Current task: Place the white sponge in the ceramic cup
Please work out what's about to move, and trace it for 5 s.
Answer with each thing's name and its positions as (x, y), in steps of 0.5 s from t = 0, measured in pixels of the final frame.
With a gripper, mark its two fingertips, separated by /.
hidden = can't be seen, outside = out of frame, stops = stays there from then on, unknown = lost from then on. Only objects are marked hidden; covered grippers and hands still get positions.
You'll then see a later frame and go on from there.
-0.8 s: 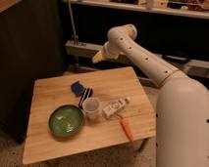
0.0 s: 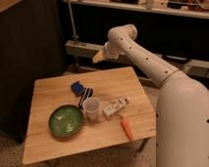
robot's right gripper: (113, 59)/(95, 63) (113, 59)/(94, 63) (113, 59)/(94, 63) (113, 59)/(94, 63) (103, 56)/(86, 63) (84, 64)/(67, 74) (80, 72)/(64, 82) (78, 75)/(64, 86) (81, 81)/(66, 91) (81, 85)/(68, 94) (78, 87)/(73, 90)

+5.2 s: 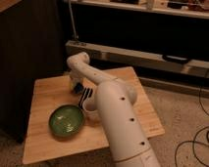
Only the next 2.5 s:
dark blue sponge: (78, 87) (82, 78) (85, 76) (87, 83) (89, 92) (90, 98)
robot's right gripper: (76, 85)/(74, 86) (79, 76)/(78, 77) (84, 75)/(83, 75) (83, 89)/(82, 89) (87, 96)/(86, 96) (91, 95)/(83, 99)

